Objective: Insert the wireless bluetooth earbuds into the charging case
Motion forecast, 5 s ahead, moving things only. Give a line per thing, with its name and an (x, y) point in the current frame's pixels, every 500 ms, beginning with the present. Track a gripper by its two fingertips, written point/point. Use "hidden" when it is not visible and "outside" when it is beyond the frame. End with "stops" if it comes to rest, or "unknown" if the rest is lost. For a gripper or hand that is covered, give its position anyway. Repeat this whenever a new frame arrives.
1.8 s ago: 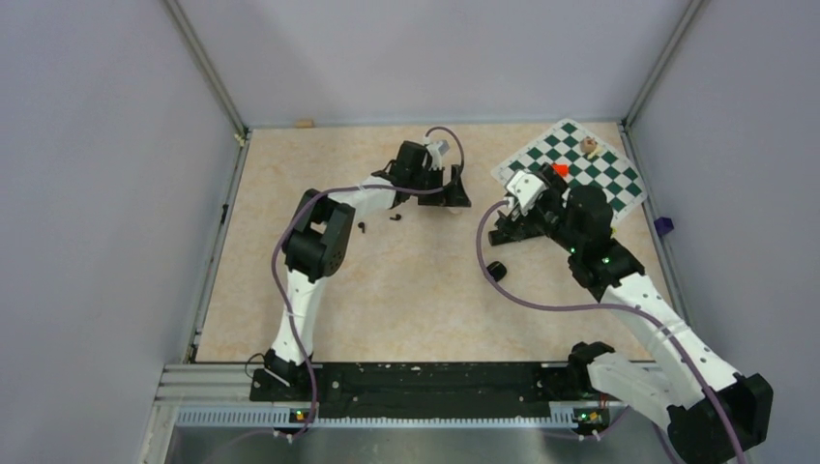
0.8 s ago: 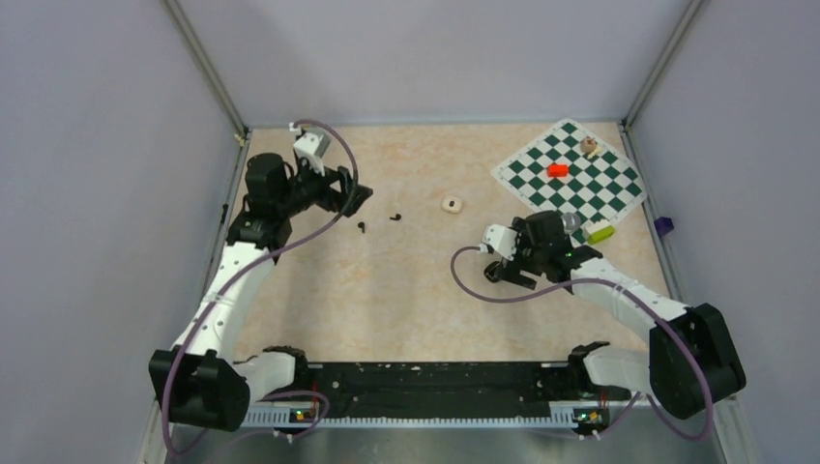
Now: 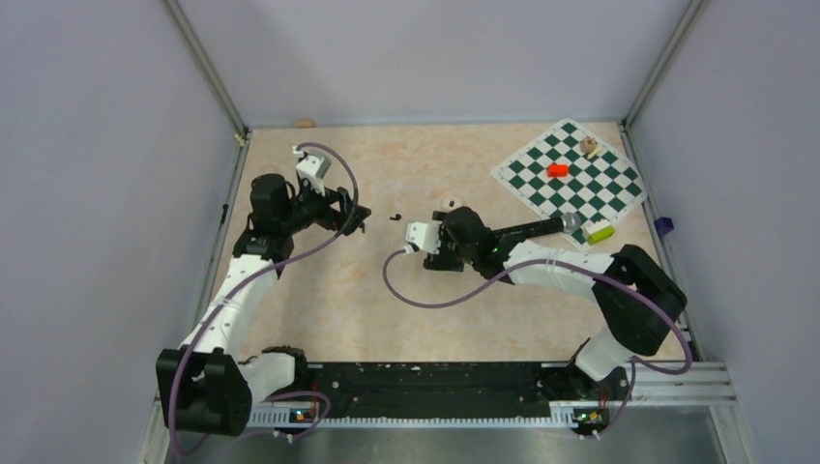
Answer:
black charging case: hidden (492, 267) (492, 267) (492, 267) (492, 269) (489, 270) (482, 270) (477, 252) (468, 206) (461, 200) (454, 203)
robot's left gripper: (343, 196)/(369, 210) (347, 197)/(372, 213) (348, 200)/(373, 216) (348, 201)/(373, 217) (349, 201)/(373, 217) (349, 202)/(374, 218) (351, 204)/(375, 219) (351, 203)/(376, 219) (390, 169)/(410, 199) (427, 195)/(445, 214) (443, 202)/(456, 217)
robot's right gripper: (445, 253)/(451, 223) (488, 255)/(500, 231) (493, 276)/(505, 262) (486, 272)/(497, 259) (486, 276)/(498, 259) (490, 278)/(497, 265) (477, 279)/(486, 263) (477, 273)/(485, 260) (467, 192)/(477, 175) (460, 208)/(470, 190) (452, 214)/(460, 196)

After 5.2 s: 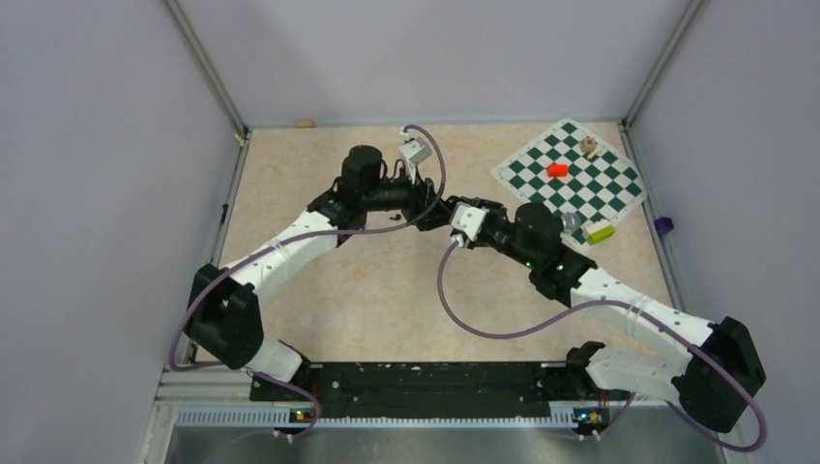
black charging case: (451, 205) (447, 210) (449, 223) (445, 238) (444, 241) (442, 240) (445, 240) (407, 209) (362, 204) (351, 219) (351, 220)
robot's left gripper: (445, 204)/(458, 218) (454, 214)/(457, 217) (448, 224)/(450, 229) (443, 241)/(443, 248) (443, 243)/(443, 250) (441, 242)/(442, 249) (443, 245)/(443, 252) (422, 224)/(423, 231) (358, 209)/(361, 216) (350, 224)/(354, 230) (350, 225)/(354, 230)
robot's right gripper: (452, 216)/(460, 198) (451, 218)/(459, 201) (455, 235)/(468, 194) (455, 242)/(460, 205) (453, 242)/(457, 209) (447, 241)/(455, 209) (456, 225)/(469, 193) (451, 199)/(463, 165) (420, 184)/(431, 174) (396, 218)/(407, 213) (393, 219)/(403, 215)

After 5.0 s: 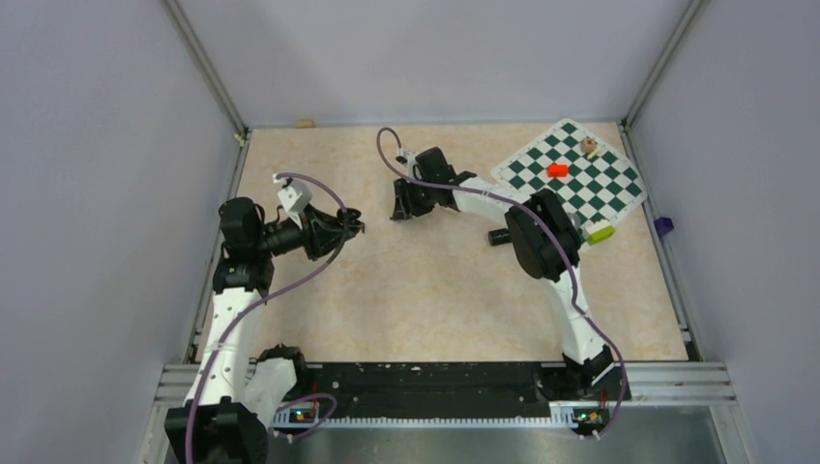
black charging case: (351, 220) (351, 220) (351, 220) (351, 220) (351, 220) (351, 220) (351, 220) (351, 220) (350, 219) (353, 220) (375, 217)
black earbud: (395, 218) (394, 220) (393, 223) (393, 235) (393, 240) (393, 240) (393, 240) (393, 240) (392, 238) (397, 218) (417, 221)
robot's left gripper: (350, 225)/(354, 230) (350, 224)/(354, 230) (351, 225)/(355, 231) (352, 226)/(355, 232) (352, 225)/(356, 231) (352, 226)/(356, 232) (352, 226)/(356, 232) (352, 225)/(355, 232) (351, 225)/(355, 231) (352, 225)/(356, 231) (379, 226)/(382, 233)
robot's right gripper: (393, 219)/(403, 215) (392, 217)/(399, 214) (392, 219)/(395, 218) (402, 223)/(404, 220) (397, 228)/(405, 219) (405, 254)/(407, 232) (395, 247)/(395, 229) (396, 248)/(396, 234) (393, 243)/(393, 237) (396, 232)/(397, 227) (420, 215)/(421, 209)

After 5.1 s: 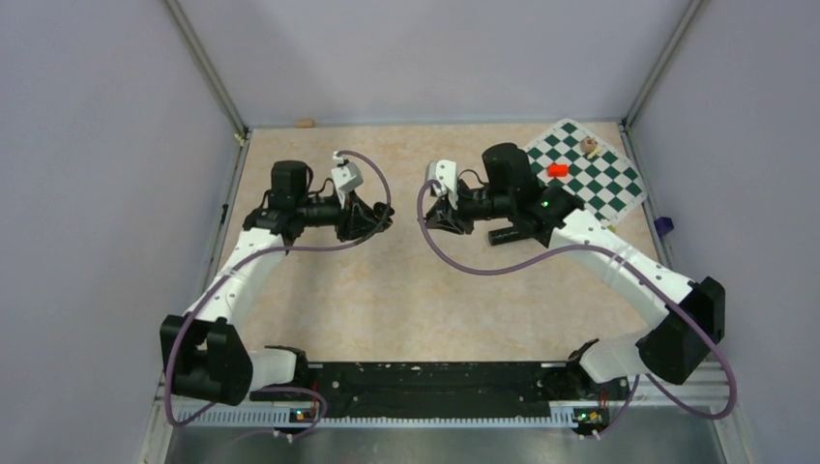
black charging case: (382, 215) (392, 231) (402, 247) (403, 250) stops
black earbud: (423, 223) (423, 238) (423, 254) (422, 255) (420, 257) stops
robot's left gripper: (382, 221)/(384, 227) (401, 242)/(402, 250) (403, 253)/(403, 261) (404, 254)/(404, 262) (404, 255)/(404, 263) (404, 256)/(404, 264) stops
robot's right gripper: (426, 223)/(426, 217) (429, 251)/(430, 246) (425, 256)/(427, 252) (422, 255)/(423, 251) (421, 258)/(422, 254) (419, 260)/(420, 256) stops

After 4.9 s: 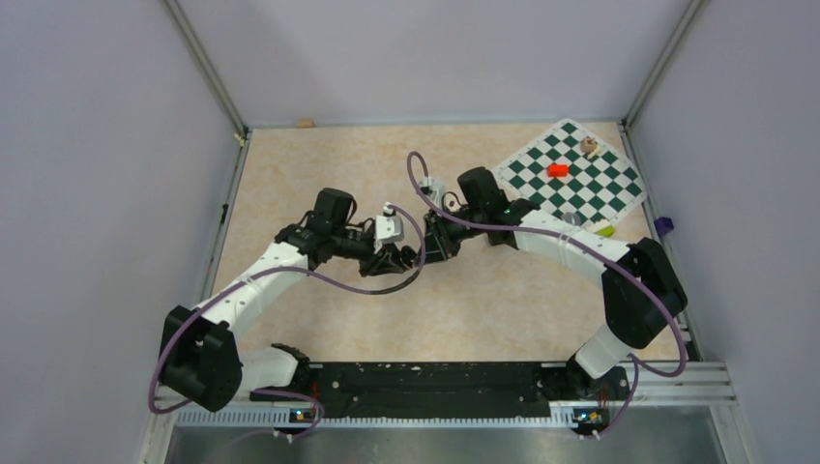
black charging case: (407, 256) (406, 253) (407, 249) (407, 238) (405, 219) (398, 222) (396, 223) (396, 224) (395, 227) (363, 205) (345, 209)
robot's left gripper: (405, 262)/(405, 270) (405, 259)/(406, 266) (409, 254)/(409, 262) (405, 249)/(406, 257) (401, 222)/(402, 231) (396, 227)/(397, 234) (397, 227)/(398, 235) (397, 229)/(398, 236) (396, 232)/(397, 239) (363, 209)/(366, 217) (339, 207)/(342, 215)
robot's right gripper: (414, 262)/(416, 260) (412, 260)/(413, 258) (412, 257)/(417, 249) (430, 253)/(434, 239) (435, 223)/(445, 186) (434, 211)/(455, 181) (426, 212)/(442, 185) (419, 221)/(433, 195) (418, 224)/(434, 202) (415, 239)/(430, 225) (400, 220)/(414, 205)

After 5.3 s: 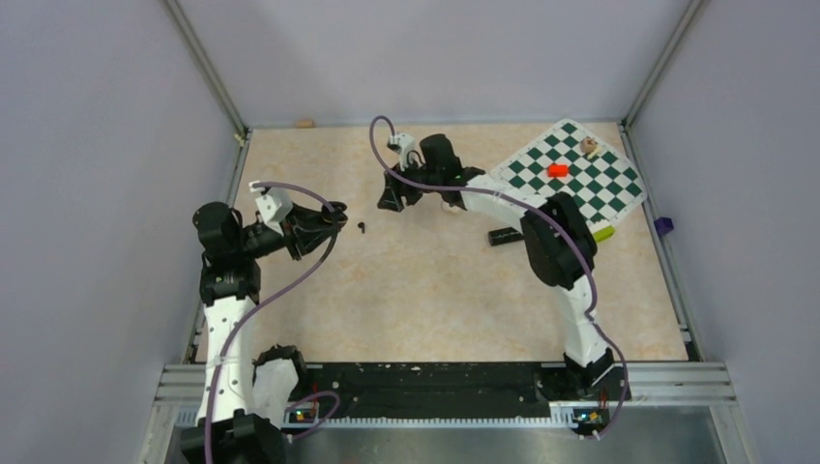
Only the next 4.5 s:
black earbud: (361, 227) (362, 227) (362, 228) (374, 238) (384, 246) (384, 246) (384, 246) (383, 246) (379, 245) hidden
robot's right gripper: (378, 206)/(389, 196) (360, 225)/(371, 218) (353, 230)/(361, 222) (363, 224)/(364, 223) (404, 252)/(404, 251) (403, 254)/(410, 241) (394, 254)/(396, 236) (386, 254)/(388, 238) (382, 251)/(382, 247) (407, 228)/(408, 224)

